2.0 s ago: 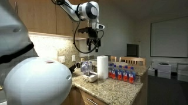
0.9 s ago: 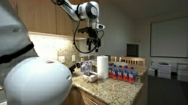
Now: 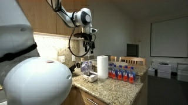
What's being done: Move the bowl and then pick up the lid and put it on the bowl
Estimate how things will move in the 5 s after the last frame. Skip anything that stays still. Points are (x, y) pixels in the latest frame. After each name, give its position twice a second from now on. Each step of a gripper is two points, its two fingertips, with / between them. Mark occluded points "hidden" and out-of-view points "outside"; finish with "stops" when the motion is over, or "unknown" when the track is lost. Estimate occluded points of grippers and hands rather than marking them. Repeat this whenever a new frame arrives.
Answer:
gripper: (92, 54)/(87, 52) (91, 56)/(87, 55) (90, 57)/(87, 55) (92, 60)/(88, 58) (95, 64)/(91, 62) (94, 69)/(91, 66) (93, 69)/(90, 67) (85, 71)/(85, 68) (84, 71)/(86, 68) (86, 74)/(89, 70) (87, 73)/(91, 69)

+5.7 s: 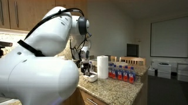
gripper: (84, 75)/(89, 72) (86, 76)/(91, 73) (85, 77)/(89, 74) (85, 79)/(89, 77) (86, 79)/(87, 78) (86, 77)/(87, 77) (86, 77)/(87, 77) (86, 77)/(86, 77) stops

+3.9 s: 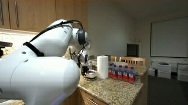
white rectangular bowl with steel interior: (90, 74) (90, 74) (90, 73) (91, 73) (94, 73) (97, 73) (102, 74) (107, 75) (106, 76) (108, 79) (111, 81)
gripper: (85, 76)/(86, 76) (85, 76)/(86, 75) (85, 76)/(86, 75) (86, 77)/(86, 77) (89, 77)/(89, 76) (91, 77)/(92, 77) (96, 78)/(97, 78) (101, 79)/(101, 79) (100, 81)/(100, 81) (101, 83)/(101, 82) (104, 84)/(104, 84)

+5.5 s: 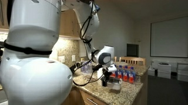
white rectangular bowl with steel interior: (112, 83) (114, 87) (115, 87) stops
gripper: (106, 87)/(106, 87) (108, 92)/(109, 92) (111, 91)/(112, 91) (111, 92)/(111, 91) (110, 92)/(112, 89) (110, 92)/(113, 86) (110, 86)/(113, 80) (106, 78)/(109, 73) (94, 74)/(96, 69) (87, 76)/(89, 71) (86, 80)/(88, 76)

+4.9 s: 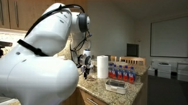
clear lid with brown rim: (90, 78) (90, 78) (90, 78) (90, 77) (90, 77) (90, 75) (90, 73) (88, 72) (86, 72) (86, 72) (88, 73)
gripper: (86, 79)/(88, 75) (86, 81)/(88, 77) (86, 81)/(88, 78) (87, 79)/(88, 78) (87, 79)/(88, 78) (88, 78)/(88, 77) (89, 75)/(90, 74) (88, 74)/(89, 73) (85, 74)/(86, 73) stops

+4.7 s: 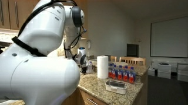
clear lid with brown rim: (86, 73) (89, 72) (92, 72) (95, 72) (98, 72) (98, 72) (101, 72) (106, 74) (112, 78) (116, 81) (116, 83)
gripper: (85, 74)/(85, 74) (86, 75)/(87, 74) (89, 74)/(90, 73) (93, 74)/(94, 73) (96, 73)/(97, 72) (96, 73)/(97, 72) (99, 73)/(99, 72) (107, 75)/(107, 74) (112, 80)/(112, 79) (117, 83)/(117, 82) (118, 84)/(118, 83)

